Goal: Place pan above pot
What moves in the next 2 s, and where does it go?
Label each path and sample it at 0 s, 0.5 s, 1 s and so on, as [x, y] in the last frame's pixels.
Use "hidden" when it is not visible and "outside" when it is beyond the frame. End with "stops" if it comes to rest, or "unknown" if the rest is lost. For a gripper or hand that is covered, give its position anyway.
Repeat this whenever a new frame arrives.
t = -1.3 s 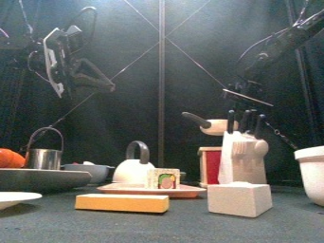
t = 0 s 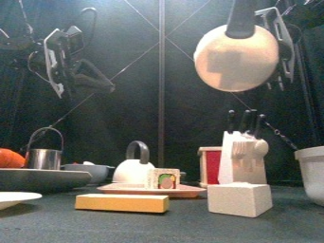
cream pan with dark handle: [236, 55] [242, 81] [247, 108] [249, 132] [248, 155]
robot's right gripper: [248, 79] [268, 100] [273, 106] [272, 128] [270, 140]

